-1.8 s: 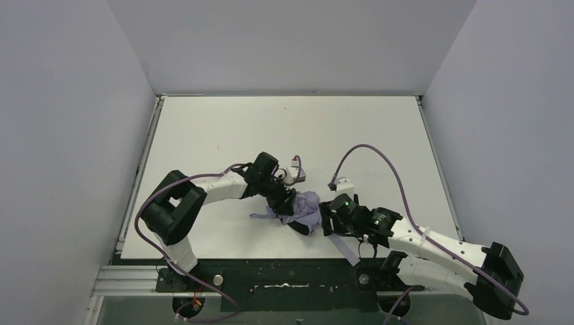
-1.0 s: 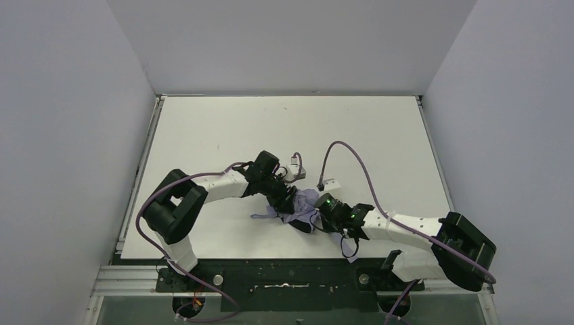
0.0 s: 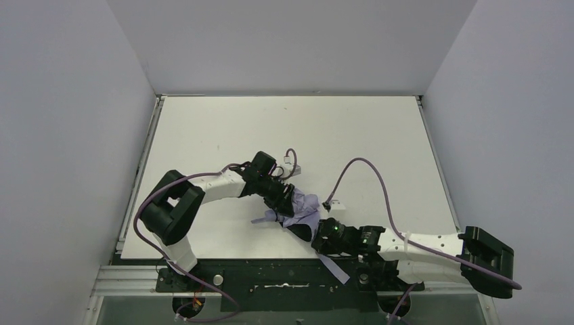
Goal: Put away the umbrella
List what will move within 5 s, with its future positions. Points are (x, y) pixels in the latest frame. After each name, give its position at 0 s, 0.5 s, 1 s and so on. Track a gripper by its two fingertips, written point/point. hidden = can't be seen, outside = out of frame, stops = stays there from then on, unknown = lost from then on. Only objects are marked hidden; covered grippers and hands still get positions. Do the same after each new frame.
lavender folding umbrella: (296, 211) (295, 209) (295, 206) (296, 204) (298, 204) (304, 209) (308, 213) (308, 213) (307, 213) (306, 214) (306, 218)
robot's left gripper: (287, 208)/(292, 213) (285, 202)/(290, 209) (285, 199)/(290, 206) (285, 193)/(289, 201) (289, 194)/(292, 204) (298, 200)/(298, 210) (303, 204)/(302, 212) (303, 204)/(302, 213) (296, 199)/(298, 220) (266, 183)/(283, 207) (266, 184)/(281, 206)
robot's right gripper: (313, 247)/(315, 247) (317, 252)/(320, 252) (323, 258)/(325, 258) (325, 225)/(341, 223) (339, 171)/(361, 168) (319, 175)/(328, 157) (315, 202)/(318, 185) (314, 215)/(316, 200) (314, 215)/(316, 209) stops

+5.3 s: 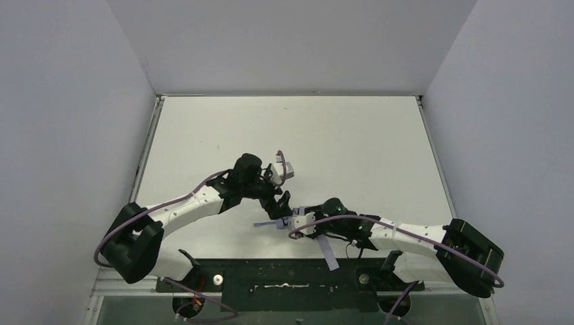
robot's left gripper: (283, 193)/(292, 213) (289, 201)/(298, 218) (297, 208)/(303, 220) (300, 211)/(302, 217) (294, 209)/(297, 216) (297, 208)/(300, 217) (298, 210)/(300, 219) (300, 212)/(301, 220) (300, 212)/(301, 220) (290, 206)/(296, 223) (252, 180)/(274, 197)
robot's right gripper: (312, 218)/(312, 208) (313, 217)/(313, 207) (313, 216)/(313, 206) (315, 219)/(316, 201) (315, 198)/(328, 178) (337, 161)/(362, 152) (315, 190)/(330, 175) (312, 215)/(320, 199) (317, 218)/(320, 208) (315, 219)/(318, 209) (313, 221)/(314, 209)

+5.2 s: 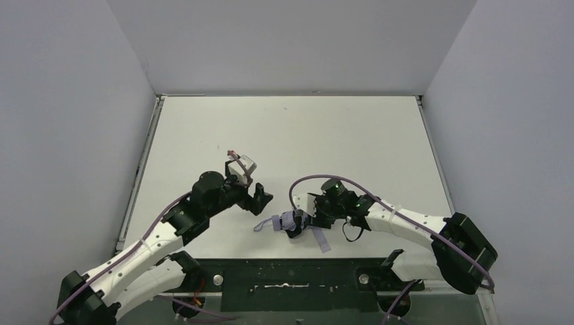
robot's left gripper: (253, 180)/(273, 195) (280, 193)/(292, 206) (288, 207)/(298, 219) (295, 215)/(302, 225) (297, 218)/(300, 222) (292, 213)/(296, 217) (292, 213)/(297, 216) (295, 213)/(301, 215) stops
robot's right gripper: (313, 220)/(313, 207) (313, 220)/(312, 207) (313, 218)/(312, 206) (312, 216)/(312, 205) (313, 219)/(314, 198) (321, 194)/(340, 181) (329, 208)/(349, 211) (328, 216)/(343, 224) (327, 214)/(341, 221) (327, 212)/(339, 217) (326, 209)/(336, 213)

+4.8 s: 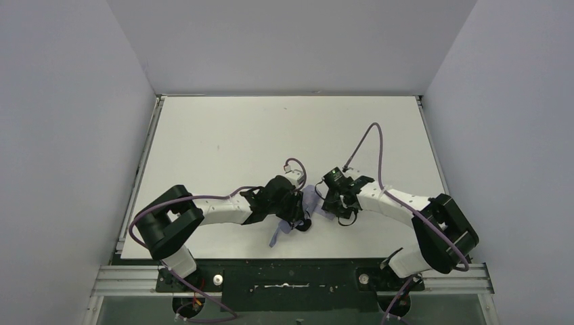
robot's right gripper: (327, 211)/(337, 215) (328, 210)/(333, 212) (323, 207)/(324, 208) (325, 212)/(327, 213) (328, 208)/(329, 209) (334, 216)/(343, 221) (326, 207)/(338, 213) (325, 213)/(338, 219) (325, 209)/(338, 215) (328, 212)/(335, 215) (329, 212)/(332, 213)

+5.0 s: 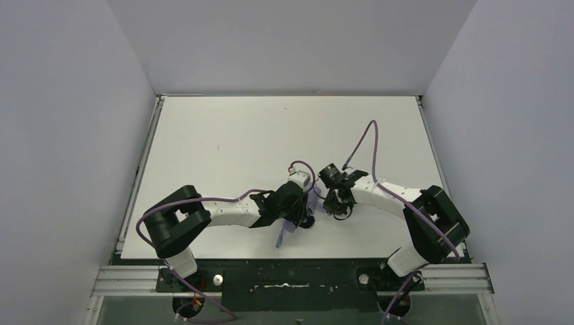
robot's right gripper: (329, 212)/(332, 213) (328, 209)/(330, 210) (319, 200)/(321, 201) (313, 196)/(315, 197) (315, 194)/(317, 195) (310, 192)/(312, 193) (306, 189)/(309, 191) (304, 187)/(306, 189) (304, 186)/(309, 189) (321, 191)/(327, 193) (321, 201)/(322, 201)

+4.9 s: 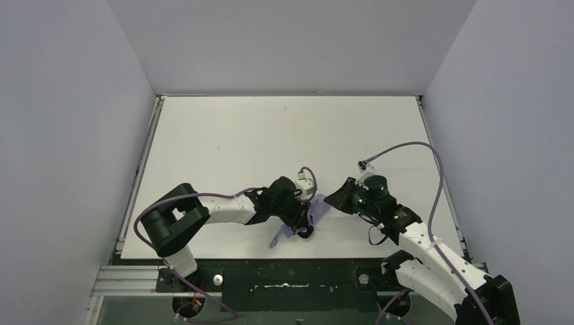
lavender folding umbrella: (306, 216) (306, 216) (306, 216) (306, 216) (306, 217) (306, 219) (302, 212) (302, 210) (302, 208) stops
robot's left gripper: (303, 220)/(307, 225) (303, 221)/(307, 225) (303, 221)/(307, 225) (303, 221)/(307, 225) (303, 221)/(307, 226) (301, 220)/(303, 227) (286, 197)/(295, 211) (264, 218)/(266, 219) (275, 223)/(276, 223) (275, 210)/(276, 211) (241, 176)/(248, 177)
robot's right gripper: (325, 199)/(326, 200) (312, 204)/(314, 204) (312, 201)/(313, 201) (309, 199)/(311, 200) (314, 201)/(315, 201) (354, 200)/(356, 201) (346, 212)/(350, 213) (337, 199)/(339, 199) (329, 202)/(331, 201) (327, 205)/(329, 204) (353, 166)/(366, 166)

